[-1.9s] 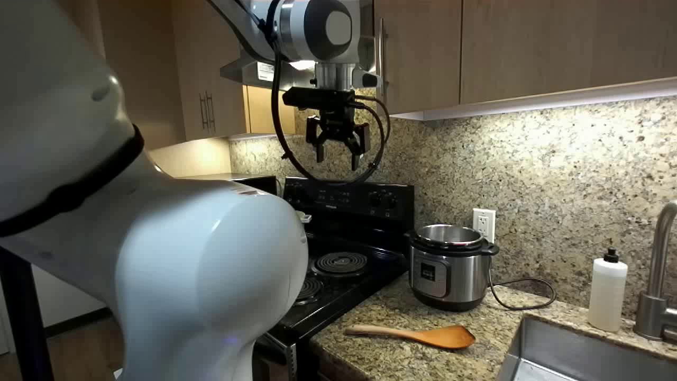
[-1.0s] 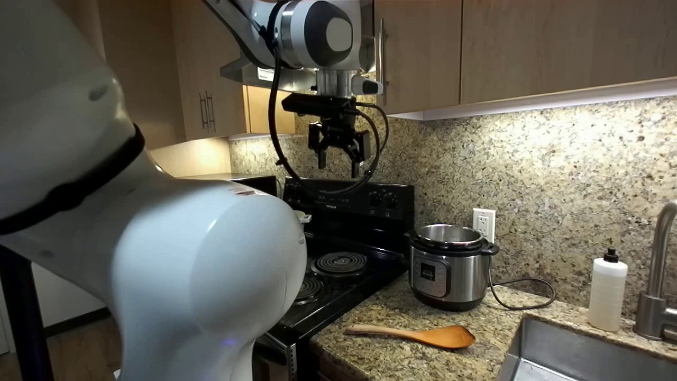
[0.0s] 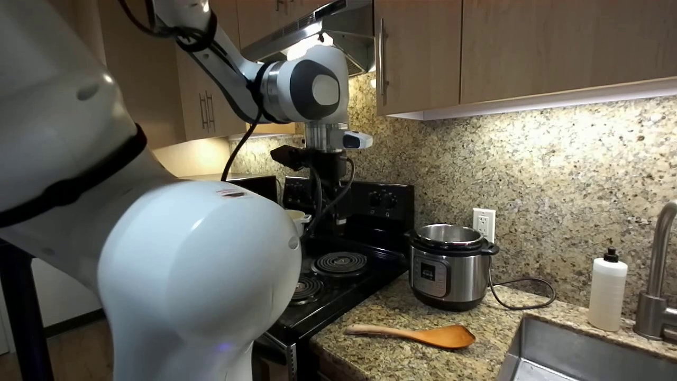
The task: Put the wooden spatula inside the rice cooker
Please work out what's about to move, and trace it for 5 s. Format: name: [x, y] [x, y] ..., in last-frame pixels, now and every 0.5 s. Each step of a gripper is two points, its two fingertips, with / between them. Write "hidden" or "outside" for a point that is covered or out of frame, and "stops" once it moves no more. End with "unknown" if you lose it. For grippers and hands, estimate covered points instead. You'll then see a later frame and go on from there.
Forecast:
gripper: [339, 235]/[322, 222] [353, 261]/[339, 245] [357, 263]/[345, 246] [359, 277]/[350, 258] [354, 301]/[350, 281] [352, 309]/[348, 289] [351, 334]/[346, 315] [359, 337]/[353, 319] [363, 337]/[357, 320] [369, 347]/[362, 331] [370, 348]/[366, 340]

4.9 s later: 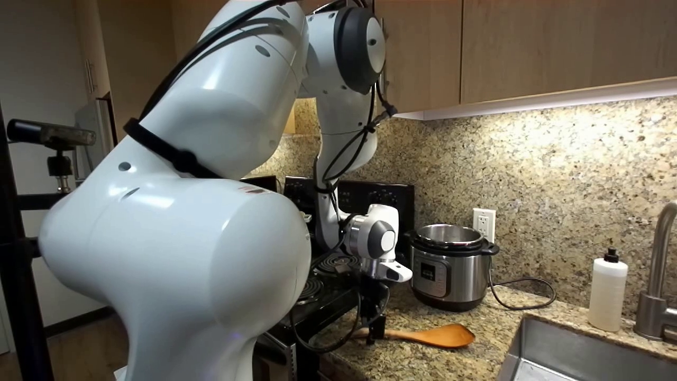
wooden spatula: [415, 336] [412, 332] [409, 328] [405, 330] [404, 332] [404, 332] [401, 330] [398, 328] [393, 325] [387, 323] [385, 320]
gripper: [371, 348]/[366, 340] [367, 344]/[367, 344] [367, 339]/[367, 338] [368, 346]/[362, 342] [369, 359]/[353, 346] [370, 357]/[354, 344] [371, 352]/[352, 337] [363, 346]/[354, 338] [360, 344]/[354, 339] [352, 337]/[347, 332] [351, 324]/[346, 319]

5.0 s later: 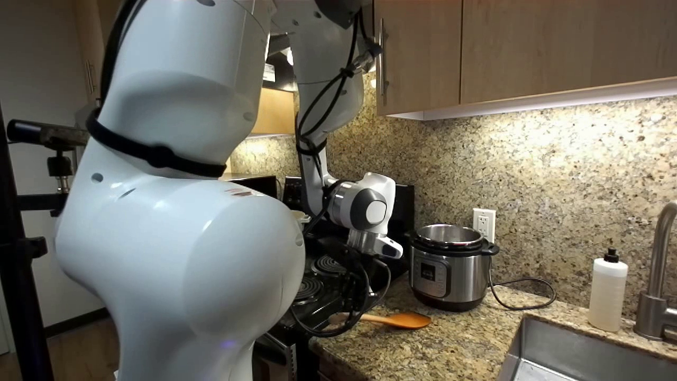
wooden spatula: [385, 320] [384, 307] [387, 289] [386, 277] [382, 260] [381, 243] [380, 226] [384, 219] [396, 221] [410, 225] [423, 230]
gripper: [351, 324]/[346, 319] [359, 304]/[354, 299] [367, 283]/[361, 278] [370, 265]/[363, 261] [368, 247]/[361, 243] [365, 230]/[357, 227] [367, 213]/[359, 212] [371, 204]/[363, 203] [387, 199]/[379, 199] [401, 213]/[394, 213] [406, 224]/[399, 223]

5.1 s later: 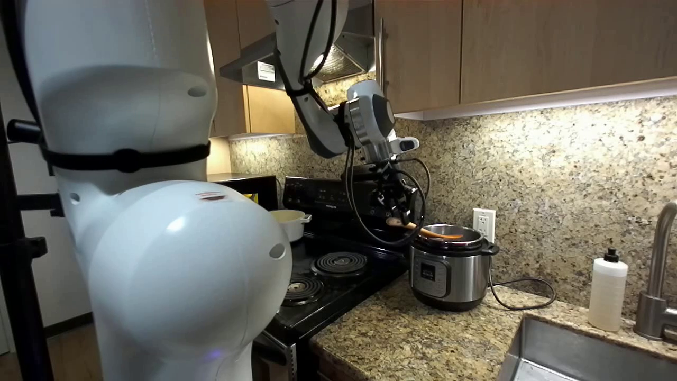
wooden spatula: [425, 231] [431, 233] [434, 235] [437, 236] [438, 238] [439, 240] stops
gripper: [407, 224]/[399, 224] [414, 226]/[407, 226] [416, 230]/[409, 229] [419, 229]/[412, 229] [422, 228]/[415, 227] [429, 223]/[410, 221] [432, 220]/[406, 218] [426, 219]/[399, 217] [414, 224]/[384, 219] [402, 247]/[368, 241] [398, 263]/[361, 256]

